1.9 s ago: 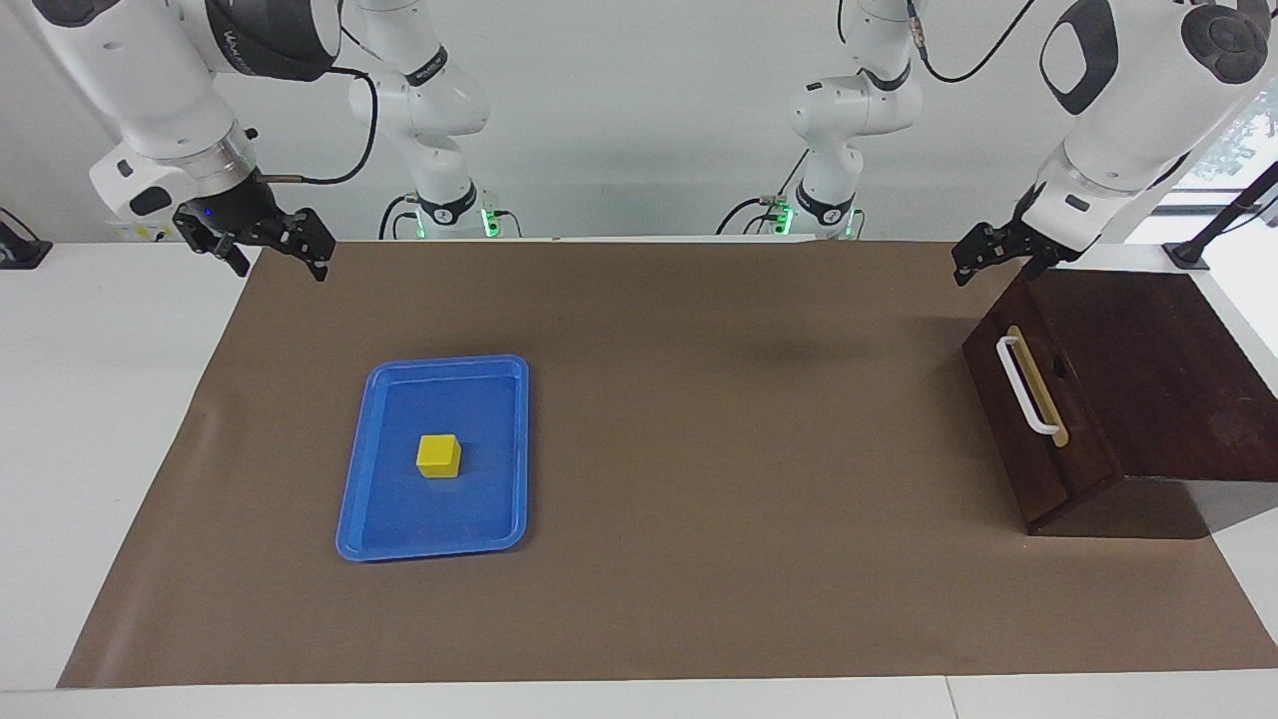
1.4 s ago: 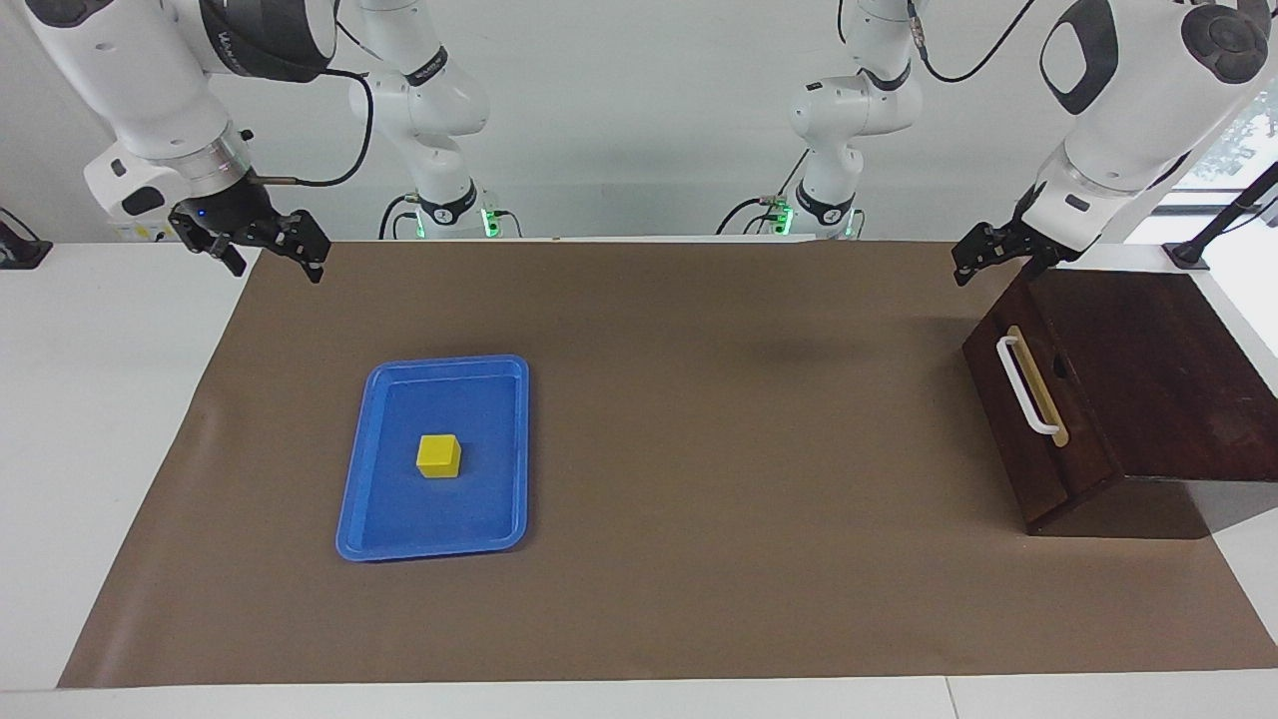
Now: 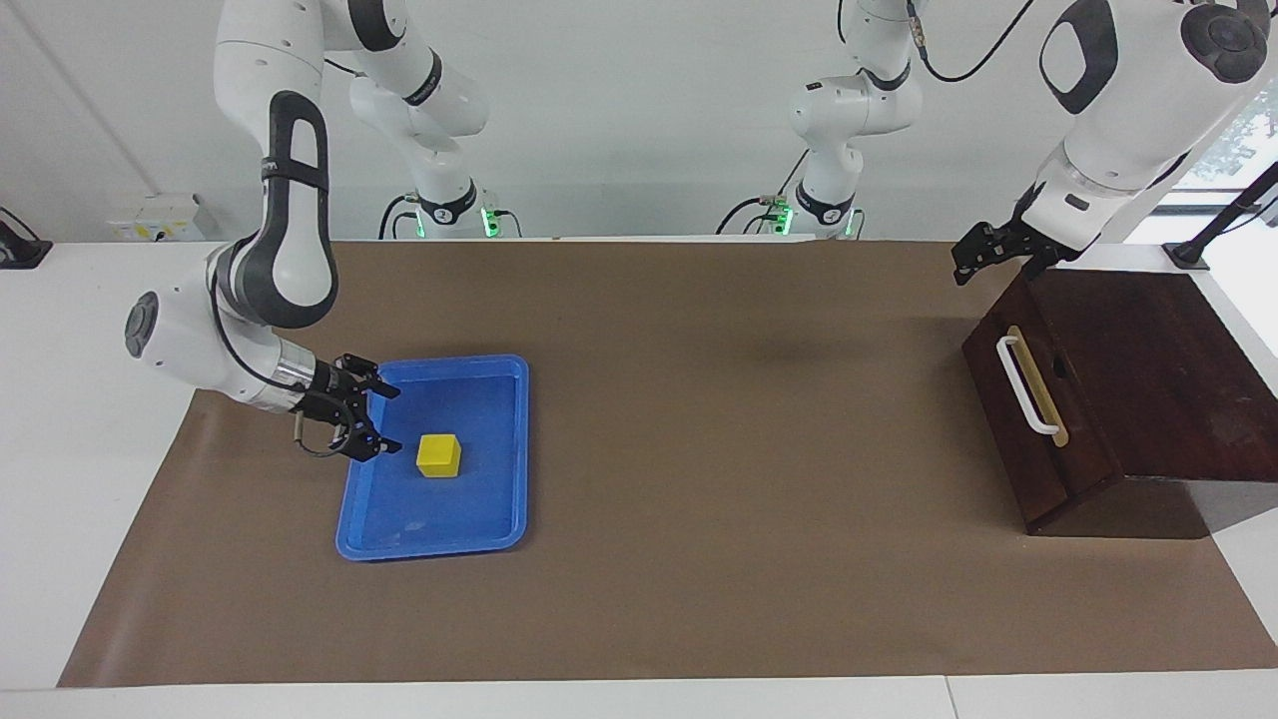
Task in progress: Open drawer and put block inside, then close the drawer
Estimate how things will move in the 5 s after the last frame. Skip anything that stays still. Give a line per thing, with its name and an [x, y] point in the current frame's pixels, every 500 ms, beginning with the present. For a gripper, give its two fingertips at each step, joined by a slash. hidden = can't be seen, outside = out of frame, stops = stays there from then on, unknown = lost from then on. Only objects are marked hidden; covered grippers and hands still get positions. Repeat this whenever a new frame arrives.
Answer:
yellow block: [439, 455] [439, 455] [439, 455] [439, 455] [439, 455] [439, 455] [439, 454] [437, 449] [458, 435] [550, 411] [639, 391]
wooden drawer with white handle: [1114, 389] [1114, 389] [1114, 389] [1114, 389] [1114, 389] [1114, 389] [1112, 389] [1079, 389] [1027, 389] [1010, 387] [1010, 387]
robot's left gripper: [962, 279]/[1025, 274] [962, 279]/[1025, 274] [962, 279]/[1025, 274] [960, 279]/[1023, 274] [952, 354]/[1020, 345] [967, 414]/[1034, 407] [972, 414]/[1038, 406] [936, 423]/[1000, 416] [870, 420]/[932, 415] [860, 414]/[922, 409] [853, 382]/[909, 360]
robot's right gripper: [397, 398]/[399, 448] [387, 409]/[384, 461] [421, 425]/[419, 476] [436, 428]/[434, 478] [435, 429]/[433, 479] [434, 429]/[432, 479] [437, 441]/[436, 470] [435, 442]/[434, 472] [437, 424]/[438, 455] [553, 396]/[556, 429] [636, 378]/[642, 410]

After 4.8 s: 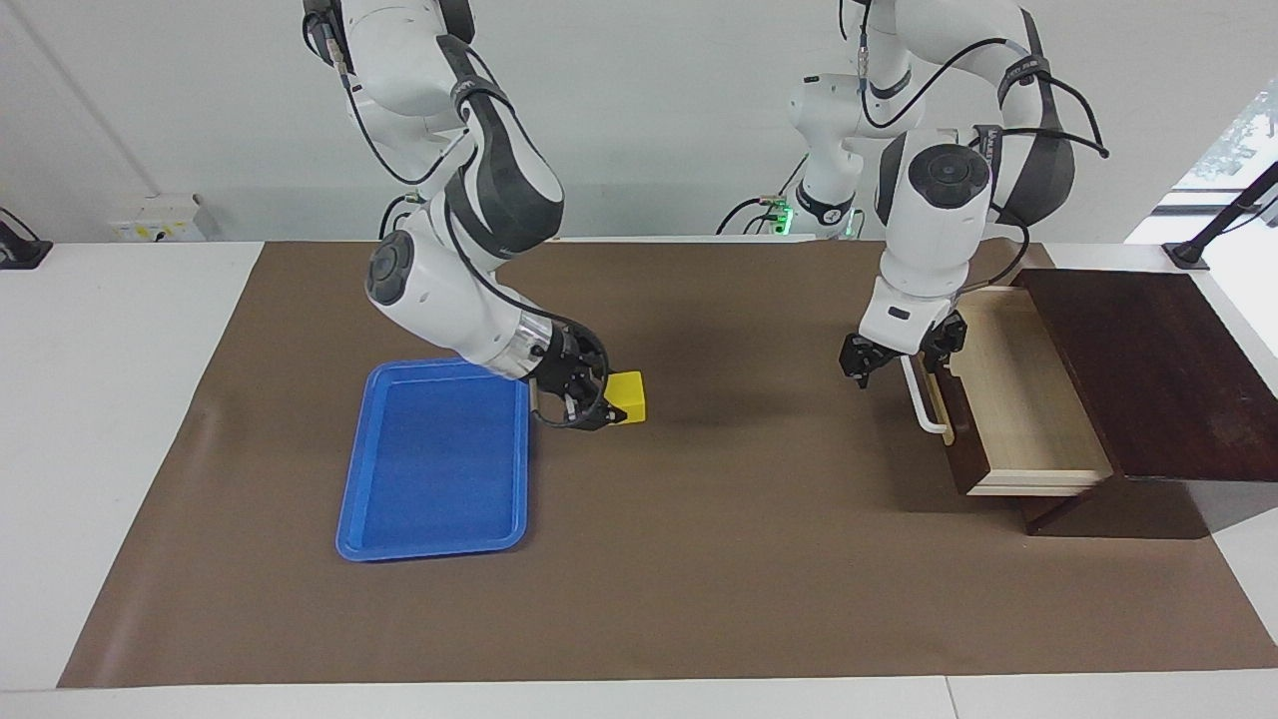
yellow block: [623, 397] [668, 378] [684, 369] [687, 368] [687, 365] [687, 364] [690, 369] [740, 369] [899, 352] [1003, 347] [983, 367]
robot's left gripper: [863, 384]/[924, 370] [841, 392]/[865, 348] [756, 384]/[748, 334] [707, 399]/[689, 352] [695, 396]/[684, 367] [695, 396]/[684, 368] [699, 398]/[688, 370] [731, 402]/[719, 373] [920, 376]/[906, 344] [1016, 374]/[1005, 344] [992, 390]/[980, 349]
robot's right gripper: [617, 384]/[621, 417] [661, 365]/[669, 396] [674, 358]/[682, 388] [678, 354]/[687, 384] [678, 354]/[686, 385] [678, 354]/[687, 385] [671, 349]/[681, 392] [641, 348]/[650, 403] [469, 340]/[492, 386] [333, 314]/[393, 327] [250, 236]/[328, 234]

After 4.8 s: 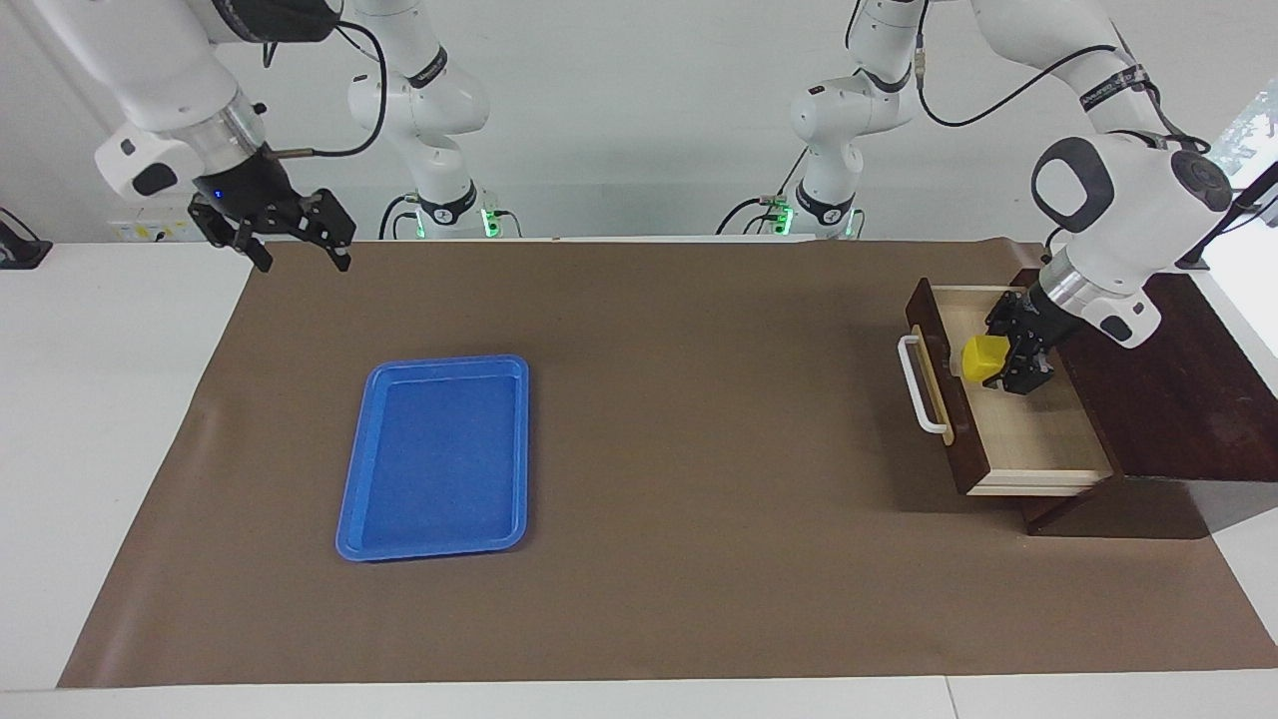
wooden drawer with white handle: [1010, 387] [1010, 387] [1010, 387] [1076, 389] [1112, 389] stops
robot's left gripper: [990, 386]/[982, 357] [993, 385]/[978, 335] [897, 402]/[897, 352] [1004, 407]/[995, 359] [1025, 400]/[1020, 352] [984, 333]/[1020, 297] [943, 321]/[999, 304] [928, 312]/[990, 303] [928, 305]/[992, 299] [931, 294]/[995, 288] [935, 281]/[1002, 278]

